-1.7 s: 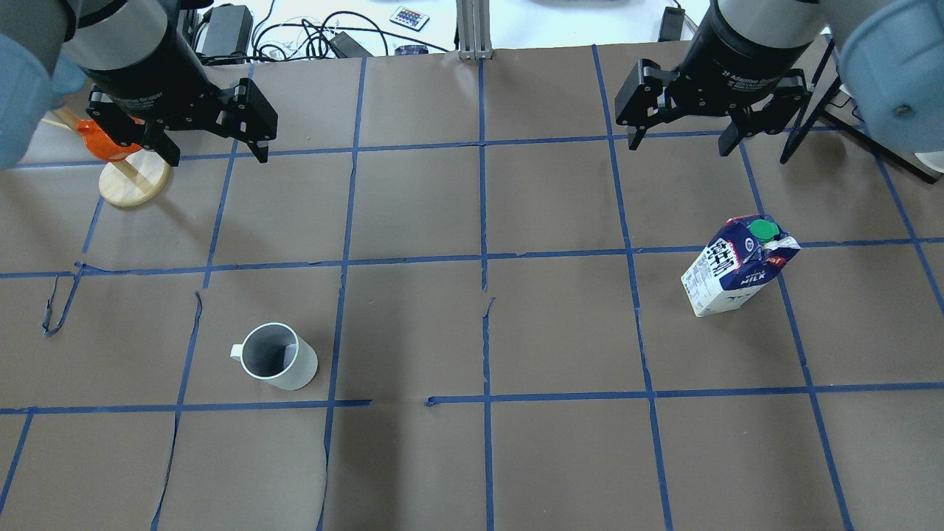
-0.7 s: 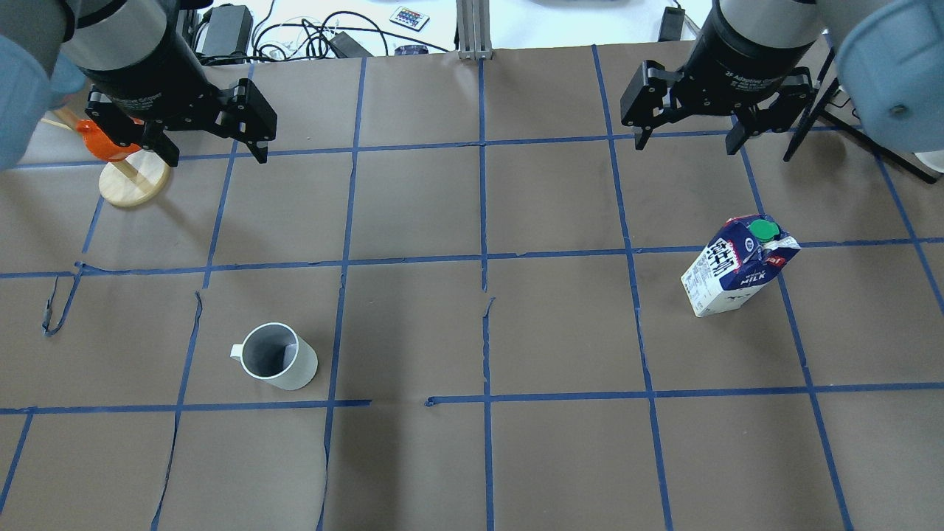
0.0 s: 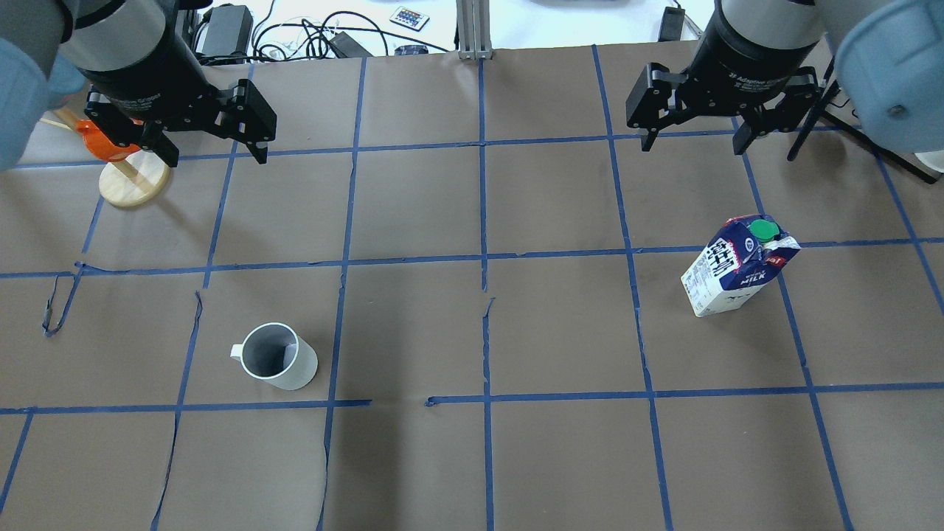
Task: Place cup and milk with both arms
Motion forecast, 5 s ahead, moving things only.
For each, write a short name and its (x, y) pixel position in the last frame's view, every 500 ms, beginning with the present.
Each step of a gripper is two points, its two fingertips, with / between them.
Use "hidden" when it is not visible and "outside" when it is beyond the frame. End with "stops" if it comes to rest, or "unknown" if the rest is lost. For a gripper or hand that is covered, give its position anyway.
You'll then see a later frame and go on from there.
white mug: (277, 355) (277, 355) (277, 355) (277, 355) (277, 355) (277, 355) (277, 355) (280, 350) (305, 344) (374, 355) (444, 367)
blue and white milk carton with green cap: (737, 267) (737, 267) (737, 267) (737, 267) (737, 267) (737, 267) (737, 267) (737, 267) (738, 265) (741, 257) (745, 249)
robot's left gripper: (178, 161)/(260, 157) (177, 162)/(260, 158) (194, 169)/(274, 162) (205, 197)/(283, 189) (237, 286)/(309, 281) (257, 341)/(321, 338) (273, 357)/(328, 357) (298, 355)/(311, 355) (321, 324)/(324, 324) (413, 315)/(415, 314) (489, 341)/(491, 340)
robot's right gripper: (648, 144)/(732, 147) (652, 145)/(737, 148) (653, 145)/(737, 148) (652, 150)/(736, 153) (695, 156)/(776, 159) (750, 184)/(823, 177) (735, 215)/(801, 206) (731, 227)/(794, 218) (729, 238)/(791, 229) (740, 246)/(773, 242) (748, 234)/(773, 231)

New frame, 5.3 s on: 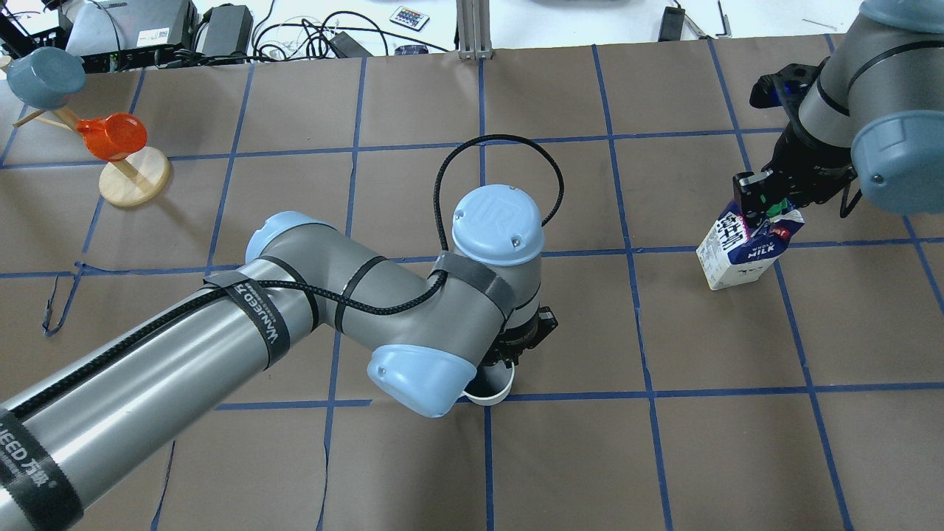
blue and white milk carton with green cap: (746, 245) (735, 241) (695, 246) (649, 264) (621, 277) (579, 327) (562, 344) (555, 349) stops
robot's left gripper: (506, 358)/(508, 357) (508, 371)/(520, 366) (464, 317)/(516, 291) (352, 240)/(418, 213) (236, 204)/(314, 188) (217, 183)/(294, 174) (215, 171)/(292, 163) stops
robot's right gripper: (751, 221)/(776, 218) (742, 216)/(768, 213) (699, 218)/(726, 218) (642, 239)/(669, 240) (596, 272)/(623, 273) (568, 306)/(596, 306) (555, 322)/(582, 322) (543, 329)/(570, 329) (531, 325)/(581, 326) (538, 267)/(608, 269) (608, 187)/(684, 196)

